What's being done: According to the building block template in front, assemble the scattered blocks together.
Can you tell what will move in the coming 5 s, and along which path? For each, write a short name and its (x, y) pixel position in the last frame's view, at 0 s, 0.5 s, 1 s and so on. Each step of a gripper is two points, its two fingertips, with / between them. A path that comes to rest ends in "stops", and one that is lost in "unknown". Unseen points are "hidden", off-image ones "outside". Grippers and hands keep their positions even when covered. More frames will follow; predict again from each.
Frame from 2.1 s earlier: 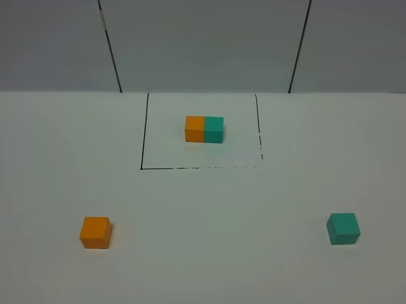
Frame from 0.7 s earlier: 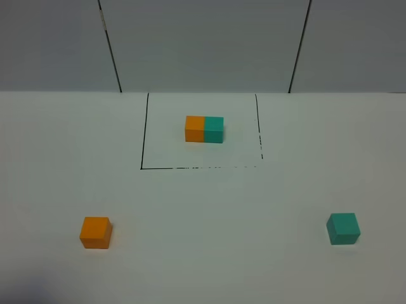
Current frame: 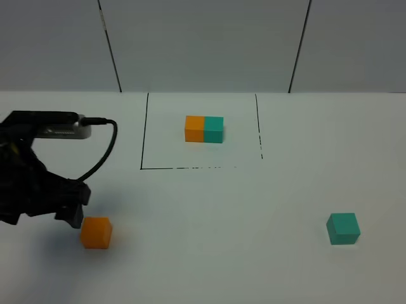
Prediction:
orange cube: (96, 232) (96, 232) (96, 232) (95, 233) (94, 234) (93, 236) (93, 231) (106, 194) (125, 188) (149, 191) (180, 189)
left gripper: (14, 224)/(77, 227) (48, 228)/(105, 229) (66, 239)/(118, 239) (75, 242)/(122, 242) (76, 243)/(116, 244) (76, 245)/(110, 246) (80, 239)/(105, 243) (97, 198)/(110, 211) (120, 187)/(123, 208) (147, 186)/(142, 213) (178, 183)/(174, 207)

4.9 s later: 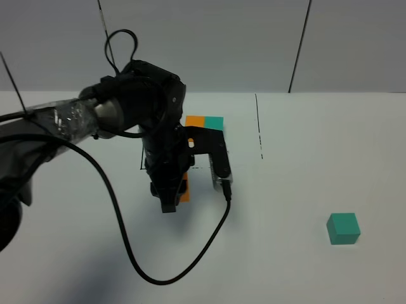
orange cube: (177, 187) (198, 198) (203, 203) (207, 205) (206, 206) stops
left gripper: (174, 181)/(171, 206) (195, 191)/(192, 215) (200, 195)/(196, 218) (204, 198)/(199, 222) (202, 198)/(197, 223) (201, 196)/(195, 227) (202, 181)/(194, 225) (193, 143)/(191, 178) (81, 74)/(95, 96) (0, 110)/(13, 116) outside

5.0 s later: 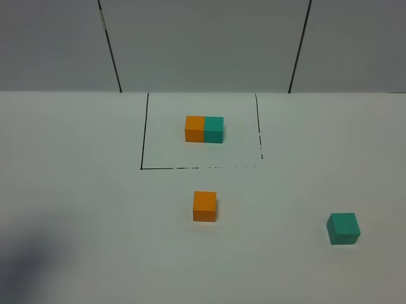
right gripper: outside outside outside outside outside outside outside outside outside (362, 236)/(405, 238) (332, 229)/(398, 230)

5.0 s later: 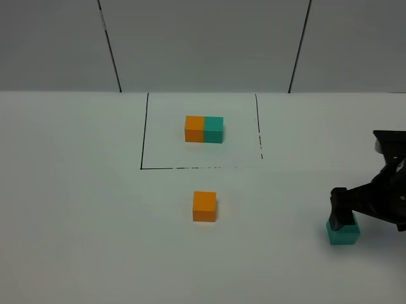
teal cube: (343, 229) (343, 229) (343, 229) (342, 224) (326, 204) (274, 190) (258, 198) (245, 206) (239, 208) (237, 206) (233, 206)
right gripper: (334, 229)/(400, 230) (315, 234)/(376, 232) (316, 244)/(373, 239) (328, 238)/(360, 233) (320, 221)/(339, 207) (280, 216)/(276, 187) (261, 219)/(260, 192) (248, 226)/(247, 199) (243, 228)/(242, 201) (241, 227)/(239, 199) (239, 226)/(237, 199)

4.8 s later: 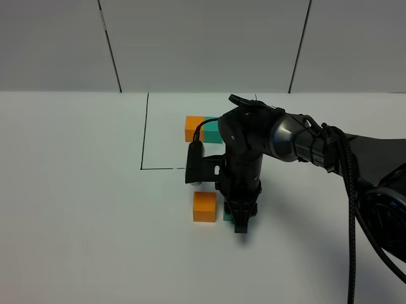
teal cube: (235, 206) (230, 207) (226, 207) stops
right gripper: (240, 226)/(238, 199) (237, 227)/(235, 200) (235, 227)/(233, 200) (228, 230)/(230, 194) (217, 225)/(225, 180) (265, 175)/(302, 150) (310, 130)/(372, 124) outside outside outside outside

